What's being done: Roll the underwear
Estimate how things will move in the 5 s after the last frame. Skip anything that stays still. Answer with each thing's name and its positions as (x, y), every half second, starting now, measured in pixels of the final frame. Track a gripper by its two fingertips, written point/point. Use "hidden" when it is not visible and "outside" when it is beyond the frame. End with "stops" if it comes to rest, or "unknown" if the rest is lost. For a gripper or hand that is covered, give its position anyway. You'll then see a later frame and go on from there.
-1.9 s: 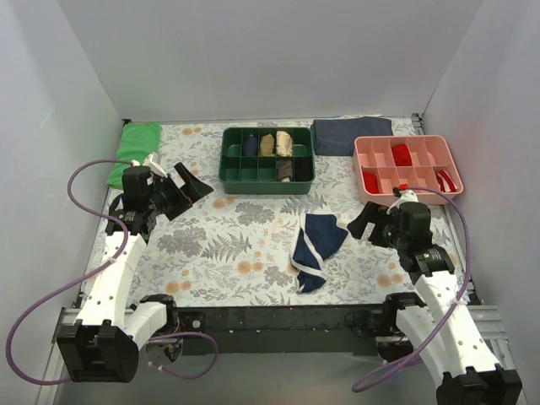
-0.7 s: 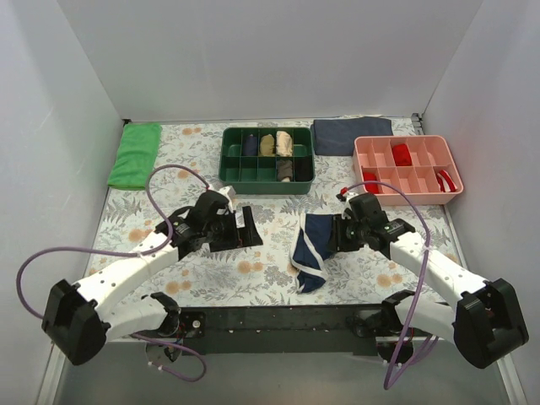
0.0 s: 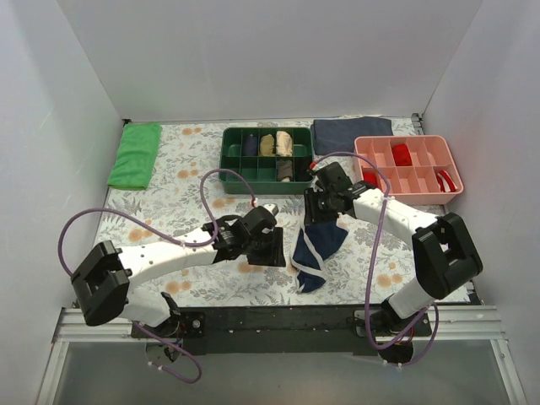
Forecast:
navy underwear with white trim: (316, 249) (316, 249) (316, 249) (316, 248) (316, 248) (316, 248) (277, 243) (266, 242) (273, 253) (277, 256) (277, 256)
robot's left gripper: (272, 263)/(285, 264) (288, 265)/(305, 267) (288, 263)/(300, 264) (289, 263)/(292, 263) (289, 262)/(291, 262) (290, 261)/(292, 261) (278, 235)/(280, 234) (255, 201)/(258, 201) (286, 259)/(288, 259) (285, 242)/(316, 248) (235, 244)/(260, 242)
robot's right gripper: (304, 223)/(314, 221) (306, 225)/(316, 223) (304, 228)/(315, 226) (302, 231)/(312, 229) (297, 226)/(304, 225) (305, 228)/(305, 228) (297, 203)/(297, 203) (291, 196)/(291, 196) (339, 215)/(339, 215) (345, 243)/(349, 244) (327, 247)/(330, 248)

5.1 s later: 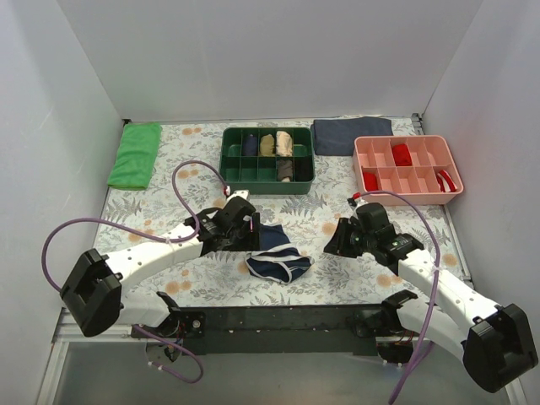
robot's left gripper: (241, 245)/(260, 245) (250, 247)/(263, 249) (252, 253)/(262, 255) (255, 248)/(257, 248) (250, 228)/(261, 230) (249, 247)/(267, 254) (252, 252)/(263, 256) (257, 256)/(262, 258) (255, 253)/(262, 256) (258, 254)/(262, 255) (261, 240)/(263, 241)
robot's right gripper: (324, 249)/(328, 249) (324, 249)/(327, 250) (323, 250)/(327, 250) (313, 253)/(318, 253) (315, 256)/(320, 256) (317, 259)/(323, 260) (318, 258)/(324, 259) stops

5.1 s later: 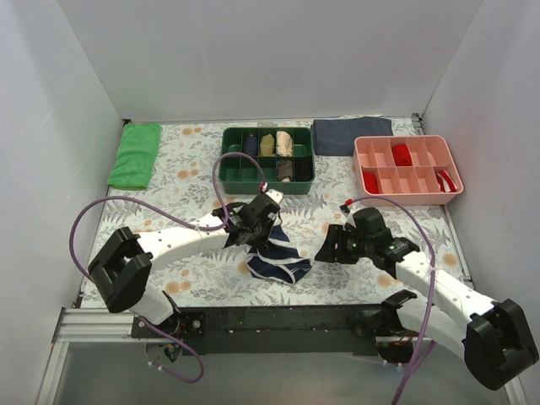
navy underwear with white trim: (277, 256) (267, 254) (257, 254) (258, 253) (258, 253) (274, 219) (282, 241) (305, 268) (310, 273) stops
robot's left gripper: (261, 240)/(263, 241) (242, 224)/(244, 224) (228, 242)/(230, 242) (225, 245)/(227, 245) (225, 243)/(227, 244) (242, 209)/(244, 209) (242, 228)/(244, 228) (246, 226)/(249, 226) (255, 246)/(267, 245) (266, 257)/(277, 256) (271, 257)/(281, 257)
robot's right gripper: (315, 257)/(327, 258) (302, 255)/(312, 256) (278, 257)/(288, 256) (285, 240)/(297, 241) (286, 242)/(286, 243) (296, 206)/(296, 206) (315, 231)/(315, 231) (312, 230)/(312, 230) (336, 250)/(336, 250) stops

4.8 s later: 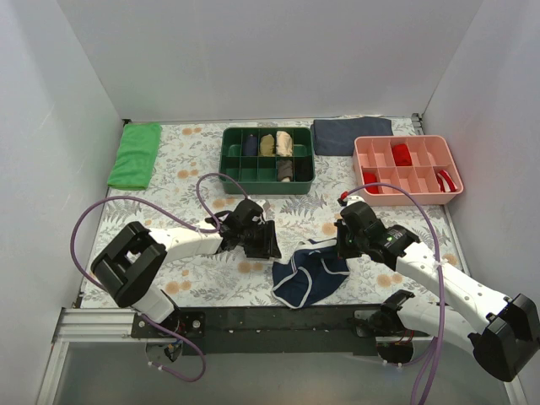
navy underwear with white trim: (310, 273) (310, 273) (288, 261) (278, 258) (278, 258) (278, 258) (278, 258) (278, 258) (277, 249) (275, 224) (274, 241)
robot's left gripper: (270, 257)/(281, 256) (278, 259)/(280, 259) (264, 251)/(266, 251) (238, 238)/(240, 238) (238, 236)/(240, 236) (240, 237)/(242, 237) (240, 237)/(242, 237) (242, 237)/(244, 237) (241, 237)/(243, 237) (239, 196)/(241, 196) (235, 195)/(237, 195)
robot's right gripper: (336, 250)/(336, 250) (336, 249)/(336, 249) (319, 247)/(338, 245) (315, 244)/(339, 243) (303, 229)/(315, 228) (303, 237)/(312, 236) (302, 249)/(311, 247) (298, 256)/(306, 254) (309, 251)/(309, 251) (315, 224)/(315, 224) (324, 214)/(324, 214)

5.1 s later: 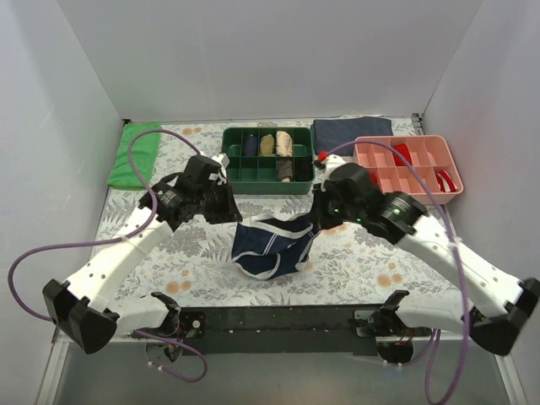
navy underwear with white trim: (273, 245) (264, 247) (259, 241) stops
robot's left gripper: (240, 218)/(242, 218) (224, 223)/(225, 223) (203, 222)/(226, 213) (218, 231)/(238, 222) (233, 228)/(251, 223) (221, 222)/(237, 219) (223, 222)/(236, 220) (223, 228)/(235, 226) (229, 231)/(231, 231) (230, 217)/(232, 217) (219, 222)/(221, 221)
robot's right gripper: (307, 217)/(307, 217) (296, 214)/(296, 214) (273, 204)/(291, 200) (296, 230)/(315, 228) (297, 235)/(316, 233) (299, 241)/(317, 239) (301, 244)/(319, 243) (301, 244)/(319, 243) (301, 245)/(319, 244) (301, 247)/(320, 246) (301, 243)/(303, 243)

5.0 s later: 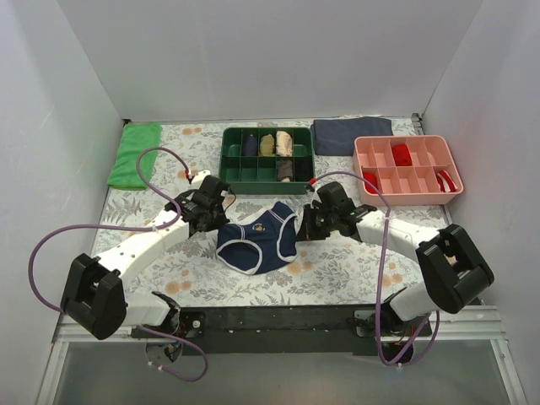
navy underwear with white trim: (259, 240) (259, 243) (259, 247) (261, 255) (262, 257) (262, 257) (262, 257) (265, 243) (270, 221) (271, 235) (278, 244)
robot's left gripper: (218, 222)/(220, 221) (211, 225)/(213, 224) (213, 234)/(215, 233) (215, 240)/(217, 239) (219, 234)/(221, 233) (220, 234)/(222, 234) (221, 235)/(223, 234) (222, 233)/(224, 233) (225, 197)/(227, 197) (221, 203)/(223, 203) (233, 219)/(236, 218)
robot's right gripper: (296, 239)/(296, 239) (289, 243)/(289, 243) (295, 256)/(295, 256) (301, 268)/(308, 267) (306, 223)/(317, 223) (296, 226)/(306, 226) (292, 224)/(301, 225) (299, 225)/(299, 225) (305, 206)/(305, 206) (318, 222)/(318, 222) (318, 220)/(318, 220)

